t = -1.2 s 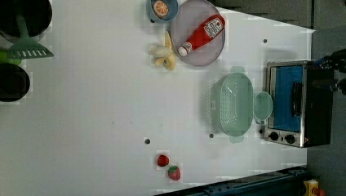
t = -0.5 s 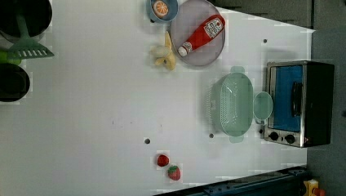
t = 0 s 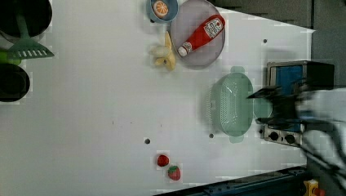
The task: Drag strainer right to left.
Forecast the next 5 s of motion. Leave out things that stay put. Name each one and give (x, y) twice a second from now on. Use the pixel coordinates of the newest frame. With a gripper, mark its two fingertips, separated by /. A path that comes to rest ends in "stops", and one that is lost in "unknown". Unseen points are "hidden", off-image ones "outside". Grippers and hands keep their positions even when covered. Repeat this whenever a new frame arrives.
green oval strainer: (233, 104) (233, 104) (229, 106) (222, 107) (215, 107) (203, 107) (186, 105) (172, 105) (157, 102) (144, 104) (137, 104)
black robot gripper: (247, 97)/(256, 120) (224, 97)/(229, 118) (213, 94)/(216, 116) (203, 97)/(208, 119) (199, 97)/(202, 119) (186, 95)/(188, 119) (166, 92)/(168, 117) (152, 91)/(155, 118) (135, 89)/(137, 116) (130, 89)/(135, 117) (151, 84)/(161, 113)

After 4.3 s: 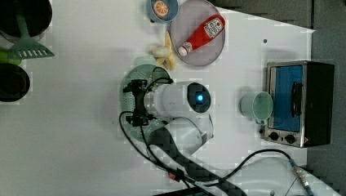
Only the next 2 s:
green oval strainer: (146, 103) (140, 104) (133, 105) (129, 105) (129, 105)
black robot gripper: (123, 90)/(126, 119) (144, 86)/(152, 115) (165, 81)/(177, 111) (177, 79)/(191, 108) outside

